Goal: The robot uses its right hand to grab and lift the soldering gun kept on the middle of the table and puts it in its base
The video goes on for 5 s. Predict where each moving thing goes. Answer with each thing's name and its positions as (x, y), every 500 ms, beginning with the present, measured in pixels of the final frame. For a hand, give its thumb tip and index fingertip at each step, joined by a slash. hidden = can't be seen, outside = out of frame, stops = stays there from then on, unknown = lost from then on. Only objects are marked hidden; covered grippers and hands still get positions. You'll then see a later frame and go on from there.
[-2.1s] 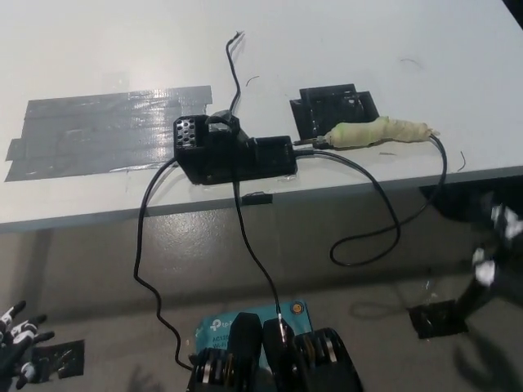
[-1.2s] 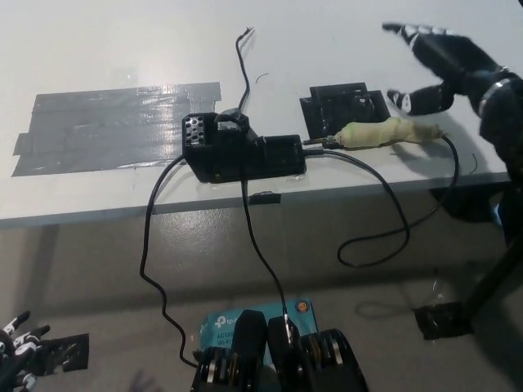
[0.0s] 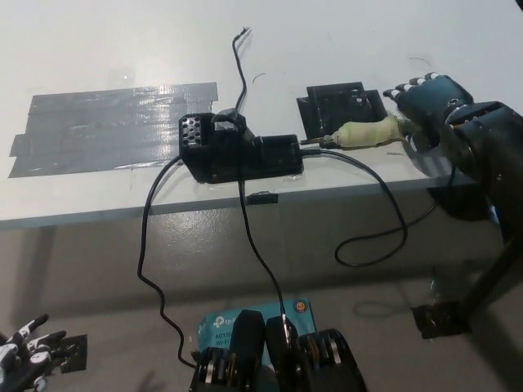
soldering iron with tape-wrapped handle: (377, 134) (377, 134) (376, 135) (374, 136) (368, 136) (367, 137) (365, 140) (364, 142) (363, 142) (370, 133) (373, 104)
right robot hand: (407, 137)/(384, 93) (391, 143)/(368, 100) (389, 152)/(374, 116) (389, 158)/(376, 123) (379, 157)/(372, 119) (376, 158)/(371, 119) (375, 161)/(368, 124) (373, 162)/(367, 127) (373, 161)/(366, 129) (383, 153)/(375, 120) (387, 129)/(376, 90)
left robot hand: (35, 390)/(47, 317) (39, 390)/(52, 314) (47, 390)/(63, 309) (53, 387)/(73, 302) (58, 387)/(77, 301) (61, 383)/(71, 292) (67, 380)/(71, 287) (69, 379)/(77, 286) (68, 380)/(81, 287) (69, 382)/(83, 289) (69, 385)/(83, 292)

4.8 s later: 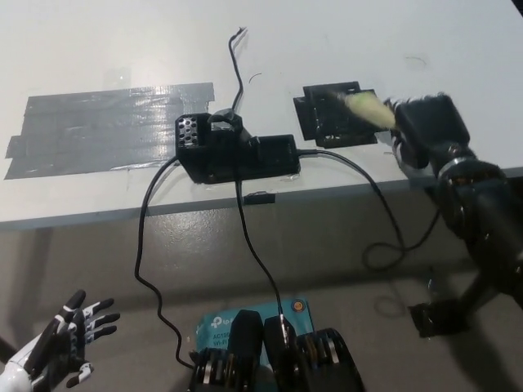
soldering iron with tape-wrapped handle: (382, 117) (353, 78) (336, 97) (345, 107) (341, 105) (341, 88) (333, 87) (313, 105) (315, 109) (311, 114) (294, 111)
right robot hand: (395, 141)/(387, 104) (370, 105)/(353, 63) (360, 117)/(336, 82) (371, 126)/(349, 88) (365, 120)/(343, 86) (363, 100)/(340, 71) (358, 100)/(331, 71) (339, 118)/(308, 89) (342, 122)/(314, 92) (338, 126)/(298, 100) (322, 122)/(290, 96)
left robot hand: (69, 385)/(83, 292) (69, 385)/(83, 292) (69, 386)/(83, 293) (69, 390)/(83, 298) (69, 390)/(83, 300) (70, 390)/(85, 303) (72, 390)/(86, 304) (75, 390)/(89, 304) (78, 390)/(91, 304) (81, 390)/(97, 304) (83, 390)/(101, 301)

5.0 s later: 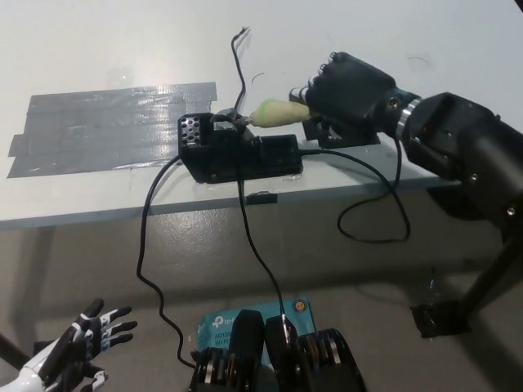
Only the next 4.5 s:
soldering iron with tape-wrapped handle: (294, 111) (299, 97) (292, 103) (282, 103) (269, 103) (264, 103) (273, 96) (276, 94) stops
right robot hand: (322, 122)/(290, 96) (325, 105)/(292, 83) (318, 109)/(286, 89) (308, 110)/(275, 89) (293, 109)/(257, 89) (288, 109)/(250, 88) (282, 122)/(229, 89) (269, 143)/(212, 103) (278, 164)/(220, 114) (363, 243)/(324, 185)
left robot hand: (83, 390)/(101, 301) (86, 384)/(107, 292) (92, 383)/(117, 293) (97, 381)/(124, 292) (101, 377)/(131, 288) (105, 375)/(137, 287) (105, 378)/(138, 289) (104, 382)/(137, 294) (104, 389)/(135, 304) (100, 390)/(128, 315)

